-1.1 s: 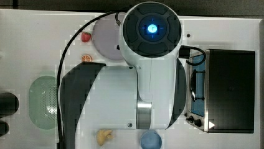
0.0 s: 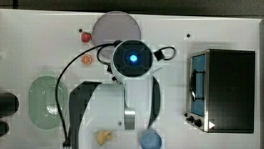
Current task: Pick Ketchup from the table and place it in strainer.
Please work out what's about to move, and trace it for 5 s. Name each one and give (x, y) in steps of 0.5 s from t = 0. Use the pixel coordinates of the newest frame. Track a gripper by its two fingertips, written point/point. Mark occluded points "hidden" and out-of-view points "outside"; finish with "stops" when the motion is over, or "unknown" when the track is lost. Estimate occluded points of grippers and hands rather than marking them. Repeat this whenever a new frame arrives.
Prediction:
red ketchup bottle: (127, 86) hidden hidden hidden hidden hidden hidden hidden (37, 97) (42, 98) (52, 101)
robot gripper: (145, 75)/(117, 81) (139, 77)/(118, 87) (137, 79)/(120, 89) (136, 80)/(121, 89) (133, 81)/(122, 88) (132, 79)/(120, 86) (121, 78)/(107, 85) (90, 88)/(76, 92) (59, 97)/(44, 98) (49, 101)/(33, 101) (61, 100)/(41, 100)

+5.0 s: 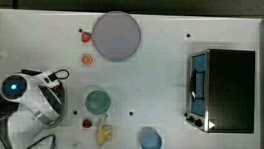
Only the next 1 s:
robot gripper: (61, 100)/(42, 100) (68, 82)/(42, 91) (120, 88)/(80, 93)

